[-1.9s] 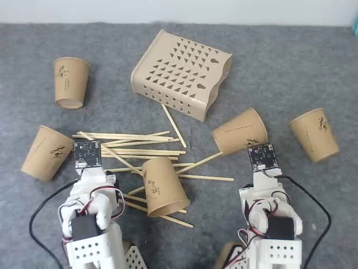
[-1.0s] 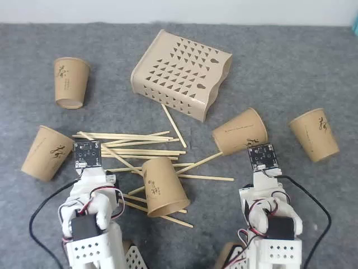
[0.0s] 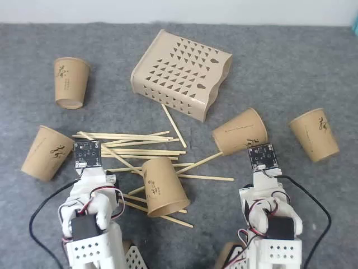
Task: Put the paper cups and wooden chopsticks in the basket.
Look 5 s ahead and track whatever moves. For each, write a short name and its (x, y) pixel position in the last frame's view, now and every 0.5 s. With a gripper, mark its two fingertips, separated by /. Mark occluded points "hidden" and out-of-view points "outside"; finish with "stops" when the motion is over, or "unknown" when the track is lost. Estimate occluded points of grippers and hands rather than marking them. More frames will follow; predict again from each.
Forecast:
beige plastic basket: (182, 75) (182, 75) (182, 75) (182, 75) (182, 75) (182, 75) (182, 75) (183, 72) (183, 68) stops
left gripper: (102, 193)/(109, 193) (96, 183)/(106, 177) (89, 171)/(102, 160) (81, 158)/(100, 149) (89, 151)/(117, 147) (123, 133)/(161, 131) (167, 108)/(205, 110) (181, 94)/(218, 98) (183, 89)/(206, 94) (180, 86)/(196, 92) (179, 85)/(205, 92)
right gripper: (253, 195)/(260, 194) (263, 188)/(270, 188) (271, 182)/(278, 183) stops

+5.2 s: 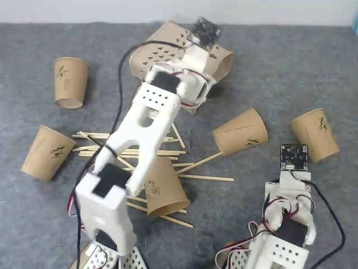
beige plastic basket: (181, 66) (183, 64) (186, 57) (188, 62) (190, 72) (189, 71) (190, 70) (190, 65) (190, 61) (195, 65) (197, 65)
left gripper: (180, 84)/(213, 93) (178, 82)/(201, 91) (179, 80)/(186, 86) (171, 72)/(178, 75) (166, 68)/(173, 70) (165, 69)/(172, 70) (166, 72)/(172, 73) (168, 71)/(174, 70) (168, 69)/(177, 65) (165, 67)/(186, 58) (137, 60)/(169, 46)
right gripper: (273, 182)/(280, 183) (273, 182)/(280, 183) (273, 182)/(280, 183) (273, 182)/(280, 183) (273, 182)/(280, 183) (273, 182)/(280, 183) (273, 182)/(280, 183) (273, 182)/(280, 183) (273, 182)/(280, 183) (273, 182)/(280, 183) (280, 175)/(287, 176)

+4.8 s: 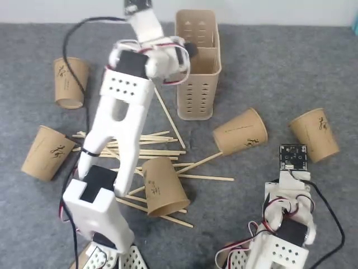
beige plastic basket: (197, 65) (197, 65) (197, 65) (197, 65) (197, 65) (196, 65) (194, 59) (169, 68) (177, 62) (187, 56) (190, 56)
left gripper: (162, 64)/(194, 49) (99, 55)/(132, 41) (40, 111)/(70, 95) (49, 143)/(69, 128) (56, 169)/(69, 155) (58, 169)/(71, 155) (58, 169)/(71, 155) (63, 168)/(75, 156) (64, 168)/(76, 156) (64, 168)/(76, 156) (66, 150)/(93, 137)
right gripper: (273, 182)/(280, 183) (290, 164)/(297, 166) (303, 117)/(312, 120) (255, 87)/(272, 92) (216, 64)/(238, 69) (213, 67)/(227, 69) (213, 61)/(221, 59) (194, 63)/(196, 58) (198, 56)/(202, 48) (210, 43)/(222, 31) (242, 41)/(261, 44)

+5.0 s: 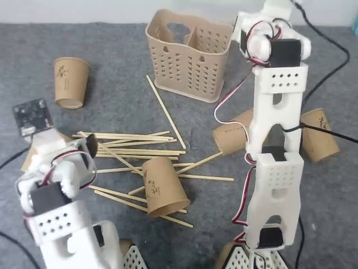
beige plastic basket: (190, 56) (190, 56) (190, 56) (189, 57) (186, 63) (183, 66) (184, 66) (185, 66) (184, 66) (180, 70) (189, 75)
left gripper: (66, 150)/(93, 137) (65, 106)/(98, 99) (76, 64)/(110, 60) (77, 69)/(110, 67) (79, 73)/(112, 71) (81, 75)/(113, 74) (93, 62)/(126, 60) (117, 43)/(150, 41) (132, 53)/(156, 52) (139, 64)/(150, 63) (143, 65)/(157, 62)
right gripper: (242, 41)/(261, 44) (235, 47)/(257, 53) (221, 44)/(244, 50) (218, 56)/(237, 59) (220, 64)/(231, 65) (221, 68)/(227, 68) (221, 68)/(227, 68) (221, 68)/(227, 68) (220, 68)/(226, 68) (220, 70)/(226, 70) (227, 71)/(233, 70)

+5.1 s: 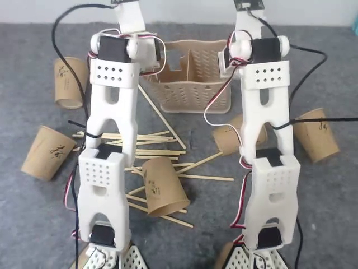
brown paper cup: (164, 187) (164, 187) (164, 187) (164, 187) (164, 187) (164, 187) (160, 185) (166, 155) (172, 126) (187, 101) (202, 76)
left gripper: (143, 65)/(159, 62) (137, 58)/(161, 48) (102, 65)/(129, 55) (66, 72)/(96, 62) (32, 85)/(60, 75) (0, 118)/(3, 100) outside outside outside outside outside
right gripper: (228, 71)/(235, 71) (229, 74)/(239, 73) (238, 79)/(255, 79) (247, 84)/(271, 85) (234, 167)/(251, 155) (197, 217)/(199, 196) (176, 205)/(178, 194) (182, 168)/(187, 159) (189, 130)/(195, 125) (205, 104)/(211, 100) (220, 79)/(227, 76)

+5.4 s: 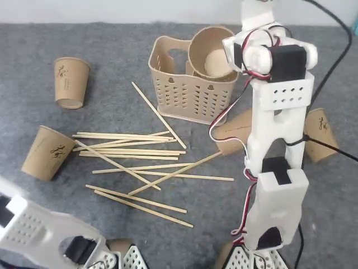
brown paper cup: (214, 57) (214, 61) (214, 65) (214, 69) stops
brown paper cup: (71, 82) (71, 82) (71, 82) (71, 82) (68, 90) (64, 98) (63, 98) (65, 85) (69, 66) (140, 120) (182, 152)
left gripper: outside outside outside (37, 61)/(58, 48) (51, 71)/(67, 62) (64, 81)/(76, 77) (68, 82)/(78, 80) (61, 70)/(69, 66) (60, 50)/(68, 45) (93, 42)/(115, 26) (112, 37)/(143, 14)
right gripper: (233, 58)/(241, 56) (239, 93)/(251, 87) (245, 127)/(262, 118) (251, 162)/(273, 149) (249, 163)/(271, 149) (246, 163)/(269, 149) (244, 164)/(266, 149) (242, 164)/(264, 150) (241, 171)/(258, 160) (263, 174)/(277, 169) (276, 175)/(288, 175)

